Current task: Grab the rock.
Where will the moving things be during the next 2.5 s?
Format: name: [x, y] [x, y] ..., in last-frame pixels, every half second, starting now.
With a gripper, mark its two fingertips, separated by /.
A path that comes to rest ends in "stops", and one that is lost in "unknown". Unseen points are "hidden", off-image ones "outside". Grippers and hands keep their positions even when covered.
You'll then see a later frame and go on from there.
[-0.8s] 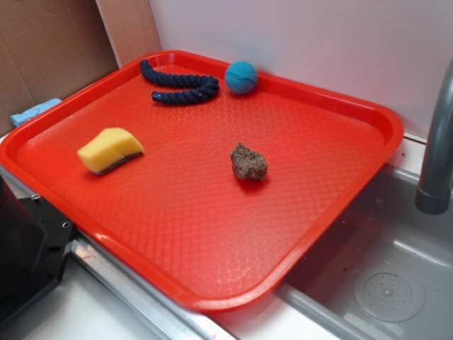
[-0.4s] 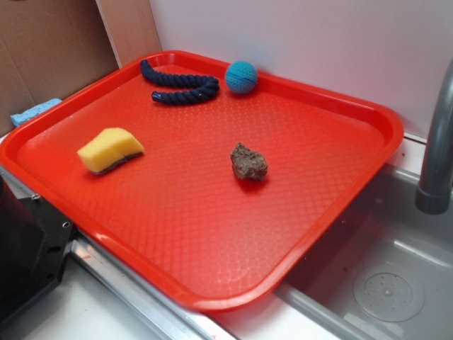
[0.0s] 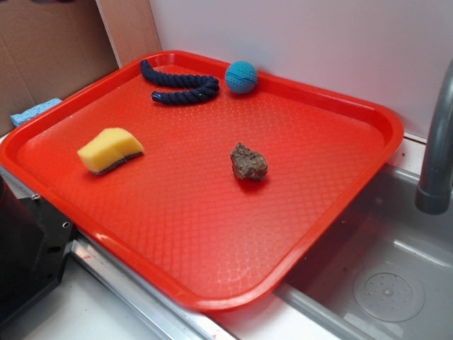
brown rock: [248, 163] [248, 163] [248, 163] [248, 163] [258, 164] [256, 169]
robot's right gripper: outside [105, 46]/[178, 28] [179, 103]/[245, 83] [208, 144]/[267, 126] [234, 173]/[282, 158] [244, 176]/[277, 164]

